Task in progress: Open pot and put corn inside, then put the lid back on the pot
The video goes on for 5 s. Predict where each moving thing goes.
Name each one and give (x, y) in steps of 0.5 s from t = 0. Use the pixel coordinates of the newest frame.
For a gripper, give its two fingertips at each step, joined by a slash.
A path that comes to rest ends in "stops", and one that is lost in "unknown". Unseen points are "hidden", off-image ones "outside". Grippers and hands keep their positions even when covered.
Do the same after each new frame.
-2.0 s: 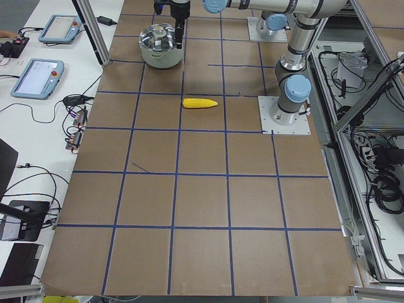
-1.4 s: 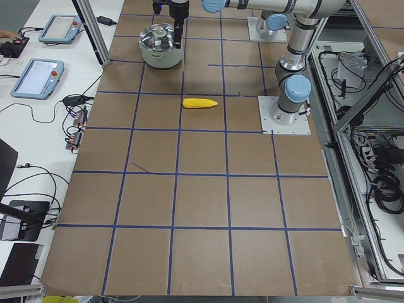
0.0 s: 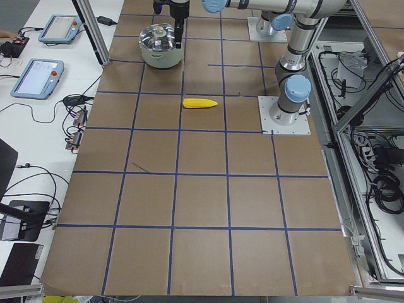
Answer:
glass pot lid: (160, 36) (160, 36) (160, 36) (160, 36) (161, 31) (163, 20) (165, 9) (173, 2) (185, 1) stops
robot's left gripper: (179, 49)/(180, 36) (179, 49)/(180, 36) (179, 49)/(180, 36) (179, 49)/(180, 36) (179, 49)/(181, 36) (179, 49)/(181, 36) (179, 49)/(181, 36) (181, 51)/(183, 38) (186, 68)/(187, 55) (190, 98)/(191, 85) (193, 109)/(193, 96)
robot's right gripper: (175, 7)/outside (164, 22)/(164, 13) (159, 30)/(158, 22) (160, 37)/(159, 29) (161, 39)/(161, 32) (163, 35)/(163, 31) (166, 17)/(165, 12) outside outside outside outside

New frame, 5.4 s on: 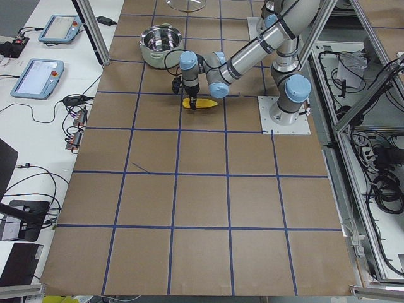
glass pot lid: (186, 1) (186, 1) (186, 1) (186, 1) hidden (186, 1) hidden hidden hidden hidden (167, 24)
yellow corn cob: (199, 103) (186, 83) (172, 64) (158, 45) (153, 32) (156, 36) (159, 39) (161, 43) stops
robot's left gripper: (194, 110)/(195, 98) (191, 106)/(191, 100) (173, 84)/(173, 81) (153, 50)/(153, 46) (147, 34)/(148, 31) (151, 39)/(152, 36) (151, 43)/(154, 35) (151, 42)/(154, 32) (161, 47)/(163, 35) (187, 52)/(188, 39) (188, 50)/(189, 38)
robot's right gripper: outside outside outside outside outside outside outside outside outside (178, 13)/(177, 8) (168, 28)/(168, 23)

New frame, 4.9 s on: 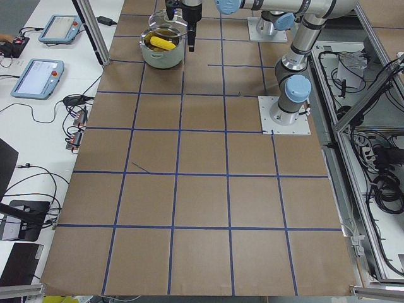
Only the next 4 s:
glass pot lid: (167, 23) (165, 29) (162, 35) stops
robot's left gripper: (190, 52)/(191, 39) (182, 46)/(184, 34) stops
robot's right gripper: (171, 25)/(170, 20) (165, 34)/(164, 29) (163, 35)/(163, 31) (163, 37)/(162, 32) (161, 37)/(160, 33) (159, 38)/(158, 33) (159, 37)/(158, 30) (161, 18)/(160, 11) outside

